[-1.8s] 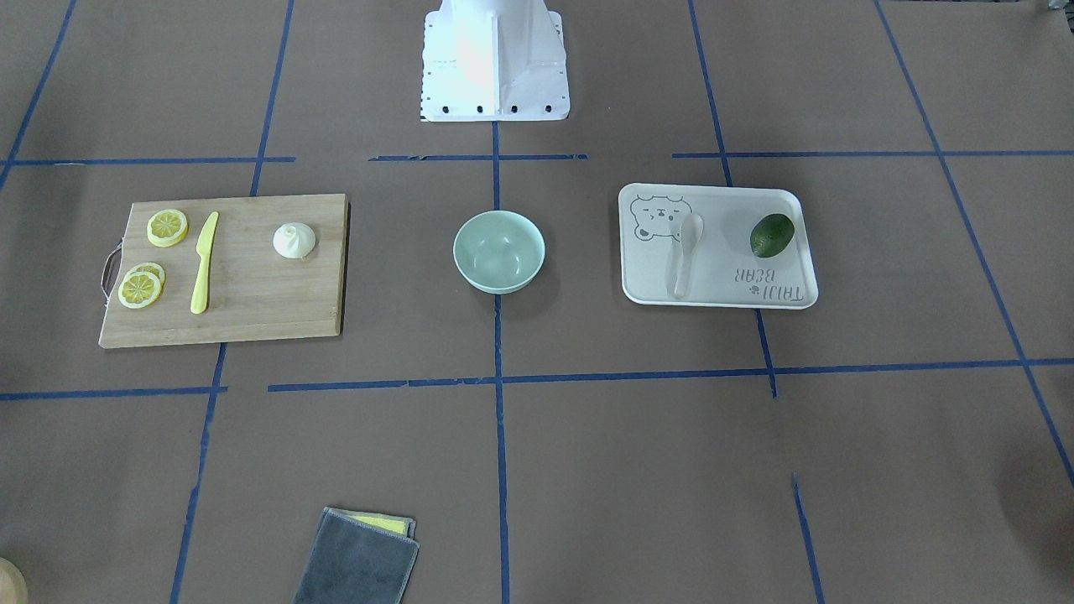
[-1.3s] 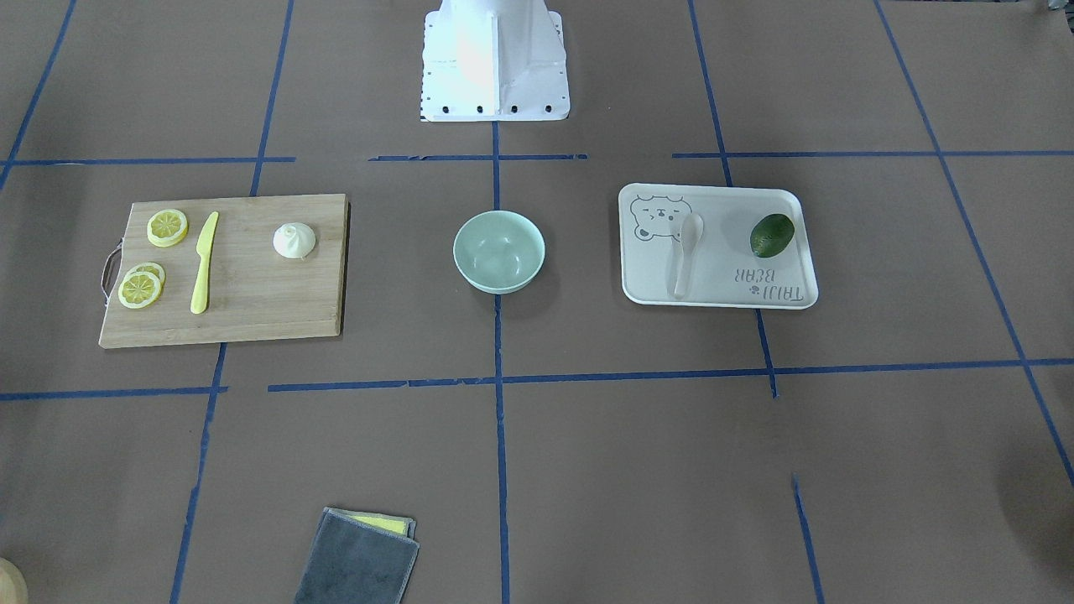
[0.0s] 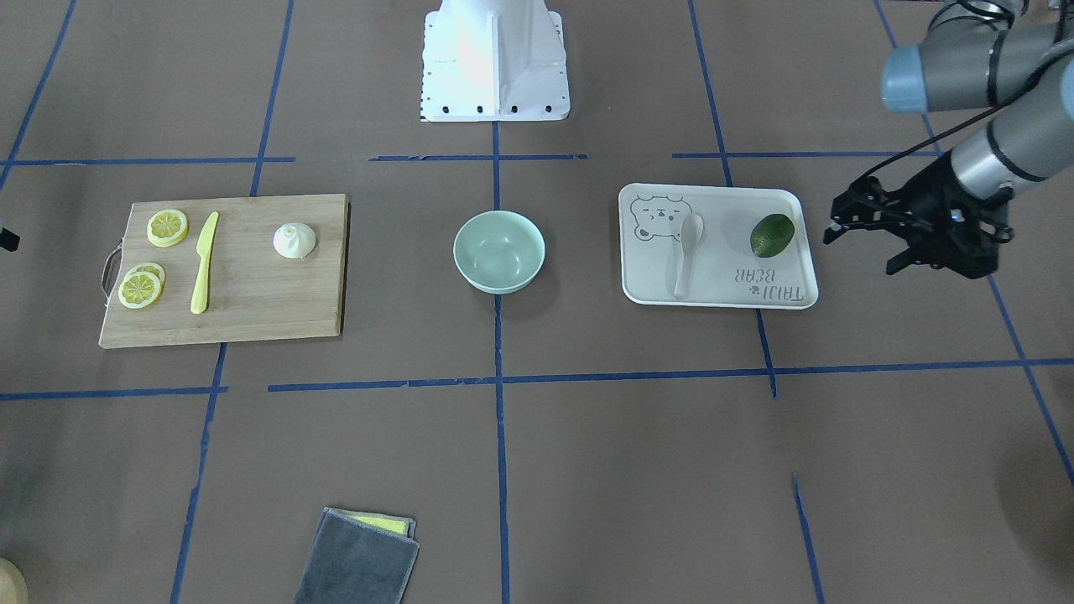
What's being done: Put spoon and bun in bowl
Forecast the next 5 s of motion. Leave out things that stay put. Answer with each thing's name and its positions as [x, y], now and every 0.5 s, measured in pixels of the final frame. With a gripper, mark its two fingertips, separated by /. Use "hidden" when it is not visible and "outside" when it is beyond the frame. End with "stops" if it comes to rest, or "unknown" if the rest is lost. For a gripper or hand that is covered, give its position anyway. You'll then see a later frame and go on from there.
white spoon: [685, 253] [685, 253] [685, 253] [685, 253] [685, 253] [664, 252] [619, 250] [534, 250] [504, 255] [496, 270] [495, 275]
robot's left gripper: [881, 268]/[824, 240] [737, 268]/[681, 249] [711, 266]/[663, 249] [702, 268]/[663, 254] [698, 270]/[667, 259] [684, 267]/[675, 264] [634, 263]/[624, 259] [534, 261]/[524, 256] [498, 266]/[489, 261] [522, 272]/[478, 248] [637, 304]/[582, 277]
robot's right gripper: [14, 246]/outside [14, 248]/outside [12, 251]/outside [11, 252]/outside [12, 252]/outside [12, 252]/outside [13, 252]/outside [13, 252]/outside [14, 252]/outside [43, 250]/outside [170, 253]/[114, 266]

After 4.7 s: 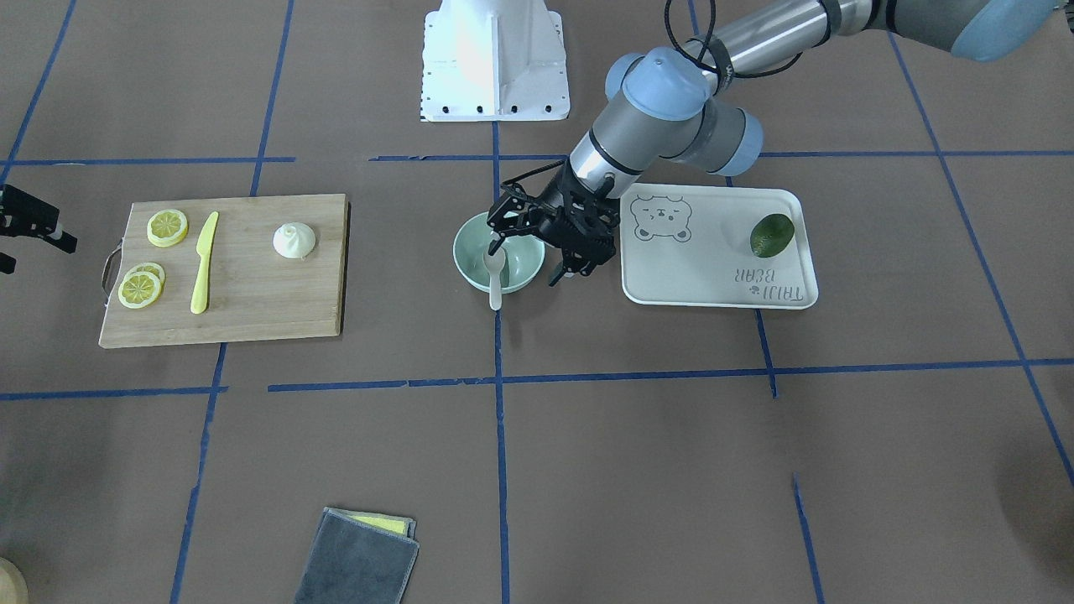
white steamed bun: [294, 240] [294, 240] [294, 240] [294, 240] [294, 240] [319, 241] [352, 241] [395, 244] [442, 246] [489, 249] [505, 250]
robot's left gripper: [547, 283]/[494, 256] [678, 299]/[624, 271] [701, 285]/[648, 255] [700, 283]/[647, 252] [700, 283]/[648, 252] [701, 283]/[648, 252] [710, 273]/[657, 241] [774, 248]/[720, 218] [781, 245]/[727, 215] [781, 246]/[727, 216] [821, 253]/[765, 223]
robot's right gripper: [72, 248]/[15, 268] [229, 251]/[174, 263] [299, 239]/[244, 248] [315, 239]/[260, 246] [318, 239]/[268, 244] [311, 242]/[284, 245] [356, 241]/[331, 244] [468, 250]/[440, 249] [510, 241]/[483, 239] [519, 237]/[476, 235] [445, 236]/[391, 232]

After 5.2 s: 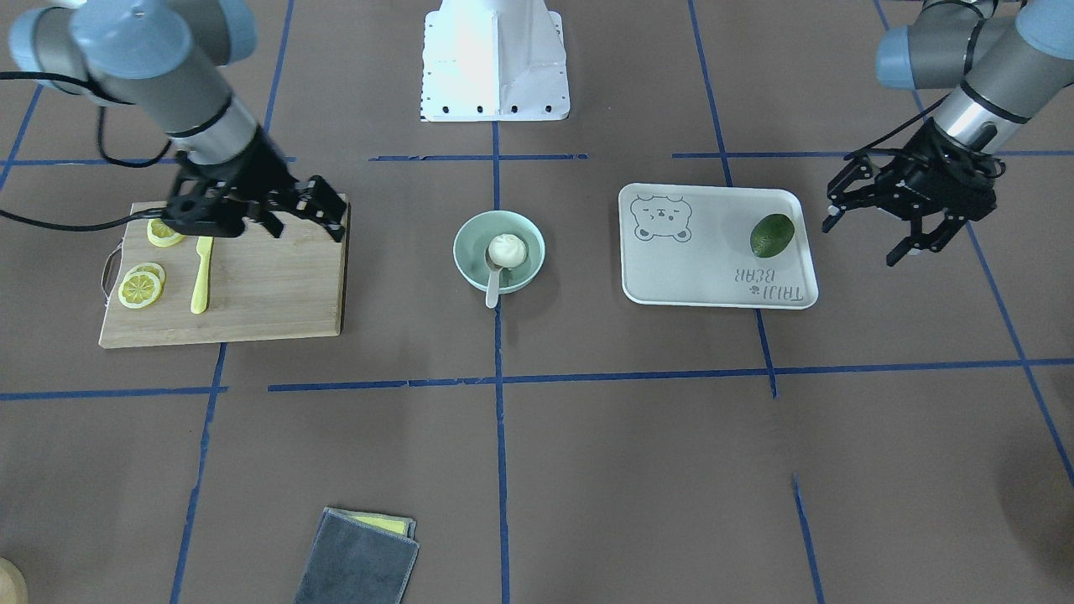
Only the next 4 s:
robot's left gripper: [890, 262]/[831, 232] outside/[1021, 248] outside outside outside outside outside outside outside
robot's right gripper: [332, 239]/[275, 236] [54, 272]/outside outside outside outside outside outside outside outside

